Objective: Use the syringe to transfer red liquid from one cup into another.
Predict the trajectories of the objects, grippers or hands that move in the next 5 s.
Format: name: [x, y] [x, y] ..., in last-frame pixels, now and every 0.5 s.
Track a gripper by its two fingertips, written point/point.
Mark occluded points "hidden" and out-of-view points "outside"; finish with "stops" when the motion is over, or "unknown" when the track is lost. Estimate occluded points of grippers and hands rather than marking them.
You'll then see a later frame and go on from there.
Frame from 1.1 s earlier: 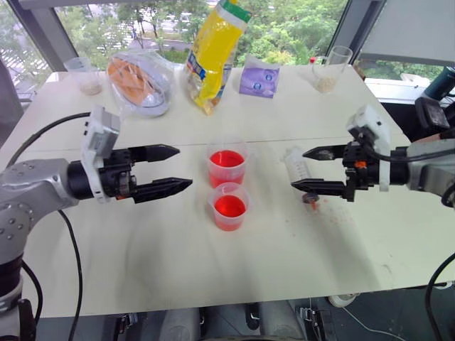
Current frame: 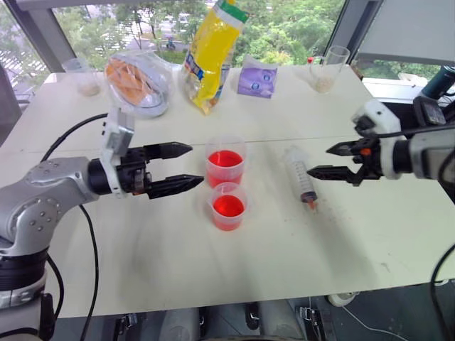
clear plastic syringe: [301, 176] [303, 176] [307, 175] [282, 164] [250, 149] [219, 135] [218, 141] [218, 142] [218, 140] stops
left gripper: [193, 148]/[204, 178] [197, 147]/[209, 177] [198, 149]/[212, 180] [198, 134]/[212, 164] [198, 114]/[213, 144] [198, 94]/[213, 124] [208, 94]/[222, 117] [216, 107]/[219, 112] [216, 103]/[219, 107] [216, 98]/[219, 102] [207, 81]/[218, 100]
right gripper: [306, 172]/[326, 151] [290, 172]/[305, 164] [290, 170]/[304, 161] [266, 159]/[281, 149] [235, 145]/[251, 134] [205, 131]/[222, 119] [202, 137]/[220, 124] stops

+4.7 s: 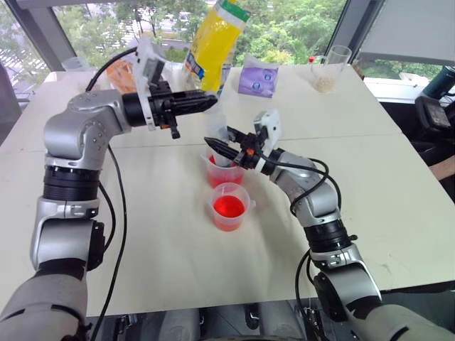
clear plastic syringe: [218, 138] [214, 139] [233, 100] [231, 128] [225, 157] [224, 156] [223, 158] [223, 163] [223, 163] [226, 153] [272, 104]
left gripper: [215, 96]/[218, 100] [201, 71]/[218, 99] [177, 68]/[194, 92] [184, 77]/[195, 101] [206, 93]/[212, 120] [223, 110]/[225, 119] [221, 112]/[223, 118] [219, 121]/[221, 128] [220, 123]/[222, 130] [188, 98]/[196, 122] [183, 126]/[192, 152]
right gripper: [204, 138]/[221, 125] [200, 141]/[218, 127] [215, 103]/[236, 92] [214, 132]/[235, 118] [209, 162]/[228, 146] [208, 163]/[227, 146] [208, 163]/[227, 146] [204, 161]/[224, 143] [205, 160]/[224, 142] [208, 151]/[228, 136] [256, 92]/[274, 89]

